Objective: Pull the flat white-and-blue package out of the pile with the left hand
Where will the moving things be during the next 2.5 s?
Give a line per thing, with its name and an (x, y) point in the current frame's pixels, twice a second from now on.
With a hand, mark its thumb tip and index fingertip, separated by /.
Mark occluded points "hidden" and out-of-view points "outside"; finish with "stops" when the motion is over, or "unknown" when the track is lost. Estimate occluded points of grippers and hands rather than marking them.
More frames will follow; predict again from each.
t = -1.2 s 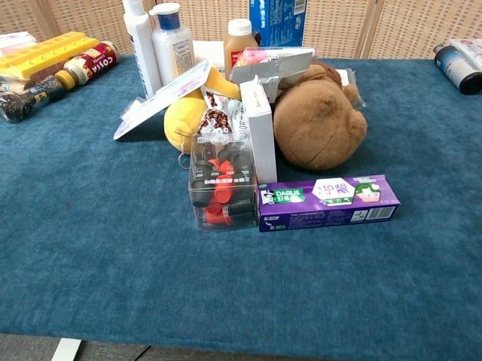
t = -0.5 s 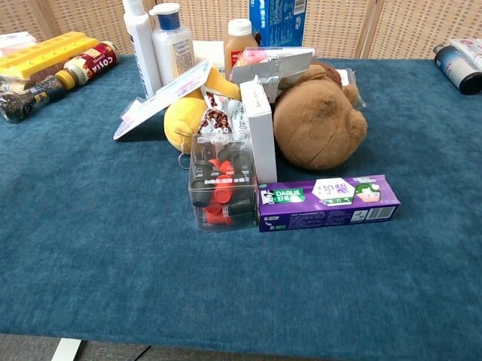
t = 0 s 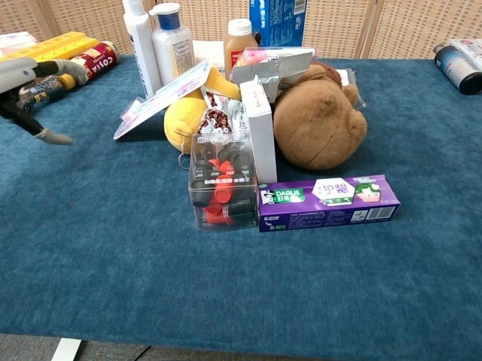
flat white-and-blue package: (161, 99) (161, 99) (161, 100) (158, 102) (134, 77) (79, 27)
left five-fingered robot hand: (72, 141)/(86, 76) (115, 141)/(128, 77) (142, 142)/(153, 84) (150, 143)/(156, 94) (129, 124)/(133, 71) (89, 75)/(92, 27)

